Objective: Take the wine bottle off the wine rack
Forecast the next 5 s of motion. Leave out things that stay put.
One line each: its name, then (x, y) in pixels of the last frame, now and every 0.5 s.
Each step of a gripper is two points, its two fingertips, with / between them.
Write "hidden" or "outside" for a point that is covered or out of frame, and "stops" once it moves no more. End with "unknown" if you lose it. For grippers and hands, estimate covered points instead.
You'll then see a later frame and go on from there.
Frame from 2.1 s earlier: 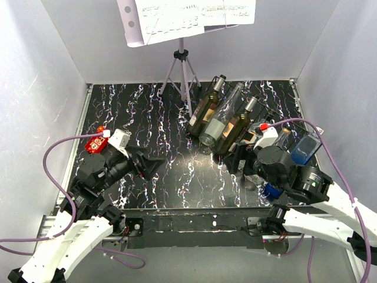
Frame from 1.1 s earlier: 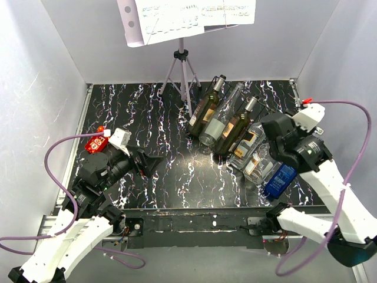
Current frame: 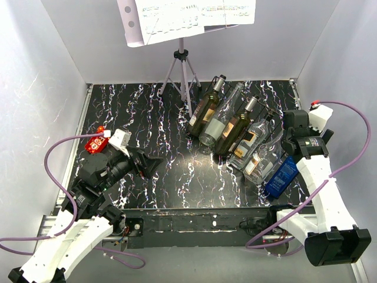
blue square glass bottle: (292, 166) (291, 166) (291, 165) (292, 164) (293, 162) (292, 159) (291, 154) (282, 149) (227, 147) (195, 155) (190, 161)
robot's left gripper: (145, 149)/(162, 158) (145, 149)/(162, 158) (145, 149)/(162, 158) (146, 150)/(164, 158) (146, 150)/(164, 158) (146, 150)/(164, 158) (146, 150)/(164, 159) (146, 150)/(164, 159) (143, 149)/(162, 156) (131, 147)/(151, 153) (131, 148)/(152, 153)
robot's right gripper: (299, 137)/(318, 147) (299, 138)/(316, 148) (300, 138)/(315, 147) (302, 138)/(317, 147) (303, 137)/(319, 145) (299, 132)/(317, 139) (290, 131)/(310, 133) (281, 126)/(302, 127) (228, 130)/(242, 125) (191, 146)/(201, 136) (183, 153)/(193, 142)

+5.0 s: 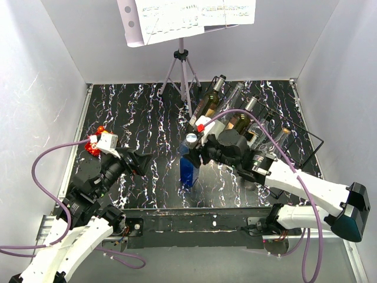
blue square glass bottle: (190, 162) (188, 163) (188, 163) (188, 163) (187, 162) (174, 152) (136, 122) (132, 96) stops
robot's left gripper: (132, 148)/(152, 153) (141, 145)/(158, 154) (157, 141)/(174, 151) (176, 152)/(197, 163) (179, 148)/(197, 156) (164, 136)/(179, 139) (123, 104)/(137, 102) (119, 81)/(132, 79) (120, 84)/(133, 82) (114, 75)/(136, 73) (121, 89)/(142, 88)
robot's right gripper: (183, 154)/(192, 142) (182, 152)/(194, 138) (204, 154)/(217, 139) (222, 161)/(237, 148) (226, 163)/(241, 151) (227, 167)/(242, 155) (233, 172)/(247, 161) (239, 175)/(252, 165) (240, 173)/(254, 164) (241, 171)/(255, 163) (262, 144)/(284, 146)

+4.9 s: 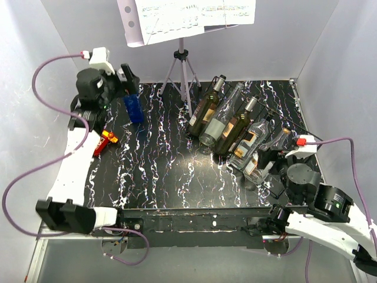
round clear bottle with cork stopper: (265, 159) (265, 159) (265, 159) (265, 159) (265, 160) (262, 163) (252, 165) (225, 162) (190, 138) (167, 113) (166, 114)
robot's left gripper: (115, 81)/(138, 78) (141, 140)/(158, 143) (136, 138)/(154, 142) (135, 138)/(154, 141) (134, 138)/(153, 141) (133, 138)/(152, 140) (133, 137)/(152, 140) (131, 137)/(151, 140) (105, 138)/(128, 134) stops
robot's right gripper: (259, 149)/(280, 150) (278, 125)/(299, 130) (277, 129)/(291, 134) (278, 133)/(287, 137) (278, 133)/(285, 136) (276, 139)/(283, 142) (259, 145)/(265, 144) (222, 150)/(227, 145) (181, 120)/(186, 115) (159, 101)/(164, 96) (154, 97)/(163, 89)

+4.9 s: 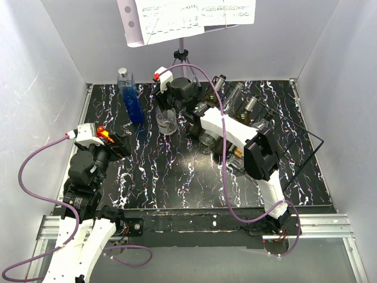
clear square bottle with black and gold label: (250, 143) (250, 143) (250, 143) (250, 143) (250, 143) (250, 143) (250, 140) (223, 146) (197, 157) (196, 162) (196, 162)
robot's left gripper: (106, 139)/(128, 134) (107, 139)/(129, 134) (109, 138)/(131, 135) (110, 138)/(132, 135) (111, 138)/(133, 135) (111, 138)/(133, 136) (112, 138)/(134, 136) (112, 138)/(134, 136) (112, 138)/(134, 136) (133, 135)/(152, 140) (175, 140)/(193, 153)
robot's right gripper: (155, 99)/(163, 93) (161, 84)/(176, 75) (223, 103)/(240, 103) (260, 115)/(273, 121) (262, 116)/(274, 122) (263, 117)/(267, 119) (259, 116)/(265, 117) (219, 124)/(224, 120) (188, 143)/(192, 138) (189, 138)/(196, 129) (225, 134)/(235, 128)

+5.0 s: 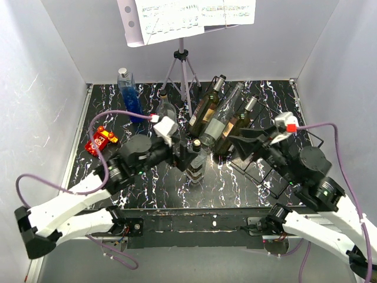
clear square bottle with black and gold label: (196, 162) (195, 162) (140, 139) (121, 149) (116, 152) stops
dark wine bottle with tan label: (235, 129) (235, 129) (235, 129) (235, 129) (235, 129) (235, 129) (235, 129) (235, 129) (235, 126) (225, 124) (180, 132)
robot's left gripper: (179, 139)/(196, 152) (192, 144)/(197, 146) (135, 126)/(142, 127) (110, 133)/(116, 131) (95, 135)/(117, 128) (120, 126)/(143, 131) (137, 139)/(155, 151) (130, 137)/(149, 147) (123, 136)/(144, 143) (117, 137)/(139, 141) (93, 142)/(117, 139)
robot's right gripper: (228, 135)/(238, 129) (237, 143)/(246, 137) (230, 148)/(246, 139) (231, 149)/(248, 140) (226, 145)/(244, 139) (240, 114)/(255, 115) (245, 107)/(256, 110) (245, 104)/(253, 106) (244, 102)/(248, 103) (233, 99)/(239, 99) (172, 117)/(175, 112)

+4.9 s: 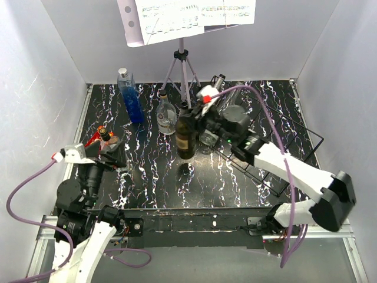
dark wine bottle with tan label: (186, 133) (147, 127) (137, 124) stops
robot's left gripper: (99, 140)/(122, 139) (81, 147)/(104, 140) (80, 147)/(103, 140) (80, 147)/(104, 140) (82, 147)/(105, 140) (95, 142)/(119, 142) (98, 141)/(122, 144) stops
robot's right gripper: (181, 114)/(185, 110) (139, 112)/(143, 108) (128, 110)/(132, 105) (127, 110)/(134, 102) (146, 105)/(155, 98) (201, 90)/(213, 90) (225, 94)/(237, 97) (228, 96)/(239, 99) (228, 94)/(235, 97) (228, 94)/(236, 96) (224, 95)/(232, 96)

